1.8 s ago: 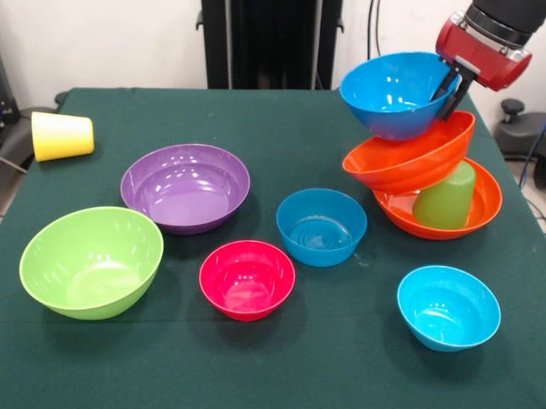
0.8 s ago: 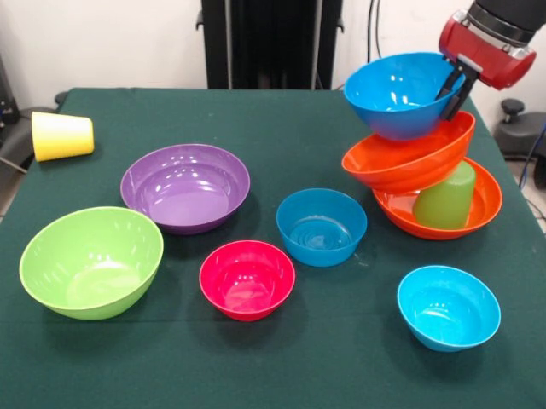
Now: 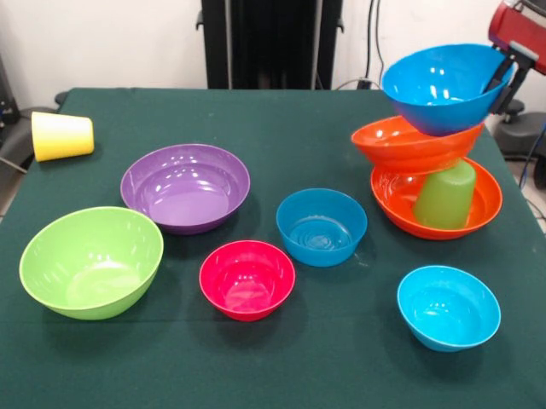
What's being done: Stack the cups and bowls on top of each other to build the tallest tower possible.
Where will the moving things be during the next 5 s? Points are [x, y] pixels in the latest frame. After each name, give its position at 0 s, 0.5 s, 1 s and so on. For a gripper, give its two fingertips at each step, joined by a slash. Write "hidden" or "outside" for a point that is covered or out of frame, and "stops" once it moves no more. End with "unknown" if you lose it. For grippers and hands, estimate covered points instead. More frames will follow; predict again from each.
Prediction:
large blue bowl: [447, 88] [464, 86] [464, 88] [455, 97] [437, 110] [436, 120] [459, 130] [481, 128] [489, 123] stops
shallow orange bowl: [418, 142] [436, 136] [439, 136] [442, 135] [431, 140] [424, 144] [436, 147] [445, 148] stops
gripper: [492, 112]/[492, 112] [508, 110]/[508, 110] [509, 111]/[509, 111] [497, 124]/[497, 124] [474, 141]/[474, 141] [469, 149]/[469, 149] [495, 160]/[495, 160] [533, 152]/[533, 152] [542, 149]/[542, 149] stops

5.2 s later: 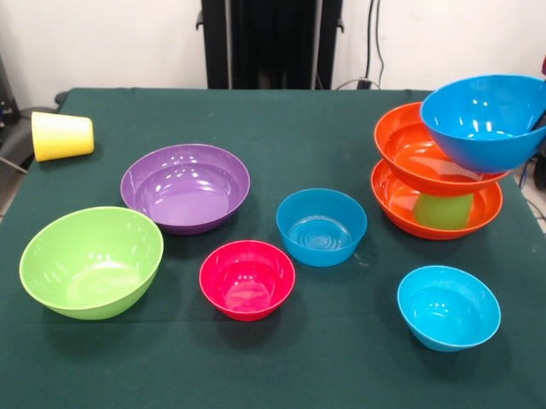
large blue bowl: [490, 122] [469, 135] [453, 138] [446, 136] [446, 136] [445, 136] [443, 135] [443, 135] [443, 135] [442, 135] [418, 150]
shallow orange bowl: [445, 148] [450, 149] [447, 150] [444, 151] [444, 151] [443, 151] [441, 151] [440, 151] [440, 151] [440, 151] [426, 153]
gripper: [544, 149]/[544, 149] [523, 166]/[523, 166] [497, 168]/[497, 168] [494, 167]/[494, 167] [494, 167]/[494, 167] [493, 167]/[493, 167] [490, 167]/[490, 167] [489, 166]/[489, 166] [489, 166]/[489, 166] [491, 167]/[487, 164] [501, 174]/[472, 154]

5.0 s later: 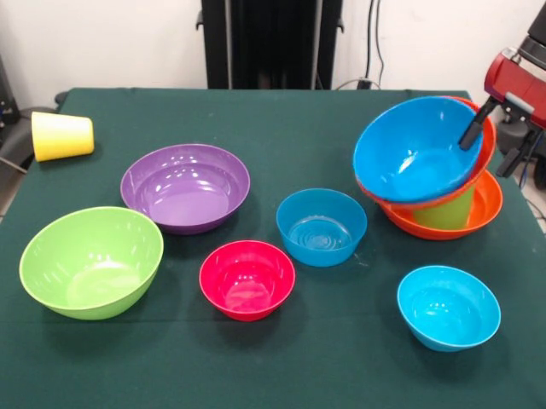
large blue bowl: [418, 150] [411, 165] [408, 163] [404, 160] stops
shallow orange bowl: [426, 153] [424, 164] stops
gripper: [501, 174]/[472, 154] [508, 166]/[479, 146] [508, 164]/[478, 144] [510, 158]/[480, 138] [513, 140]/[483, 121] [519, 84]/[489, 65] [513, 25]/[484, 4] [479, 11]/outside [431, 27]/[407, 8] [377, 45]/[356, 26] [335, 52]/[315, 32]

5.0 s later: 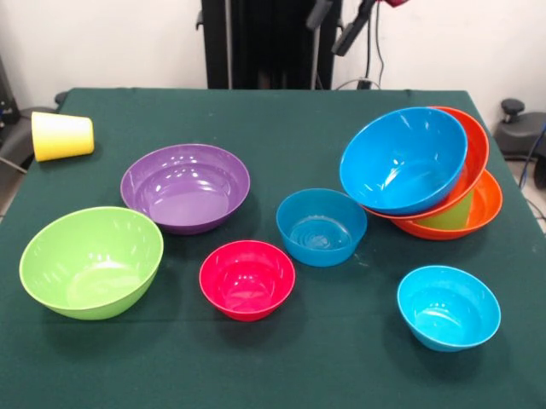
gripper: [335, 52]/[315, 32] [309, 61]/[289, 42] [285, 67]/[266, 50] [271, 63]/[253, 45] [275, 64]/[256, 47] [277, 70]/[257, 52] [277, 92]/[256, 73] [290, 109]/[267, 90] [295, 118]/[272, 99] [291, 130]/[268, 110] [289, 138]/[267, 118]

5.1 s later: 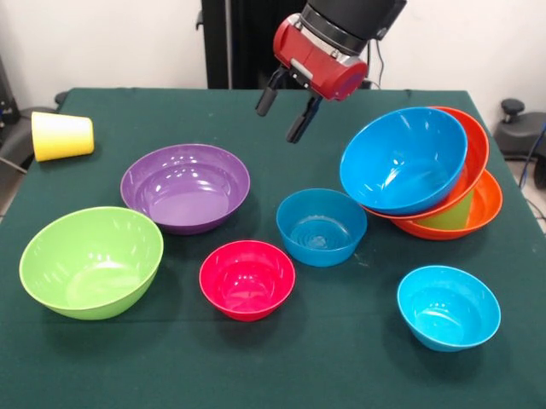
gripper: [289, 140]/[266, 120] [289, 154]/[266, 133] [289, 165]/[264, 145] [293, 179]/[267, 157] [296, 193]/[270, 171] [303, 201]/[276, 178] [312, 206]/[284, 184] [309, 213]/[282, 190] [306, 221]/[280, 199] [305, 233]/[277, 212] [297, 229]/[270, 208]

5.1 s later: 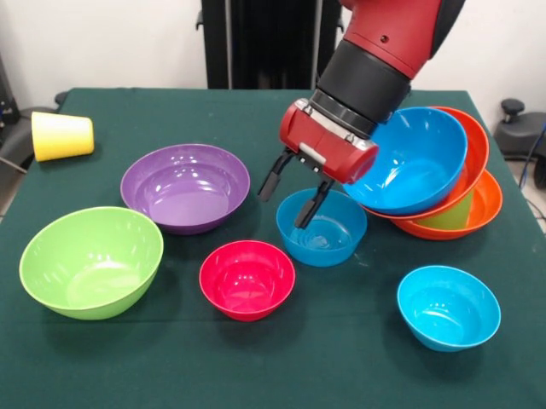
large blue bowl: [404, 160] [404, 160] [404, 160] [404, 160] [404, 160] [404, 160] [404, 160] [404, 161] [406, 164] [413, 170] [409, 166]
gripper: [297, 227]/[270, 206] [311, 227]/[283, 205] [325, 255]/[297, 233] [317, 263]/[291, 241] [317, 263]/[291, 242] [336, 266]/[310, 244] [363, 266]/[336, 245] [364, 270]/[338, 248] [353, 286]/[328, 265] [348, 292]/[323, 271] [348, 292]/[323, 271]

